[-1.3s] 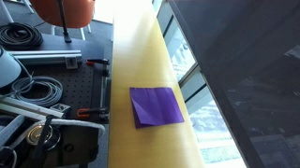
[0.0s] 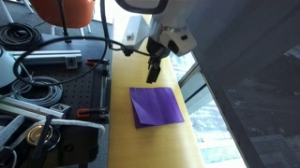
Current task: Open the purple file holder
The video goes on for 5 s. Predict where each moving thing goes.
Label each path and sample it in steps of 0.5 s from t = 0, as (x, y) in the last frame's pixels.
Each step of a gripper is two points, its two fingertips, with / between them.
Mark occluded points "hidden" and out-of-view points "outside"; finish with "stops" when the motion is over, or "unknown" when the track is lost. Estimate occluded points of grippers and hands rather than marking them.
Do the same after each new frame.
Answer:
purple file holder: (156, 106) (156, 106) (156, 106) (156, 106) (156, 106) (156, 105) (156, 103) (158, 102) (163, 103) (175, 108) (175, 106)
gripper: (149, 82)/(150, 65) (148, 98)/(147, 79) (144, 111)/(143, 91) (144, 128)/(144, 107) (146, 131)/(147, 112) (142, 125)/(143, 108) (140, 118)/(141, 108) (143, 109)/(143, 108) (155, 101)/(155, 100) (169, 88)/(168, 88) (166, 79)/(166, 79)

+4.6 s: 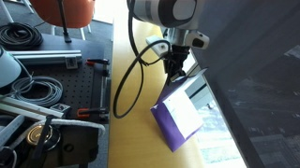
purple file holder: (178, 109) (175, 106) (168, 102) (166, 95) (166, 91) (167, 92) (166, 92) (164, 94) stops
gripper: (170, 85)/(170, 85) (162, 79)/(162, 79) (149, 73)/(148, 73) (149, 64)/(149, 64) (151, 62)/(151, 62) (152, 64)/(151, 63) (155, 62)/(151, 59) (160, 46)/(154, 37) (159, 57)/(154, 42) (163, 65)/(155, 49) (155, 60)/(145, 44)

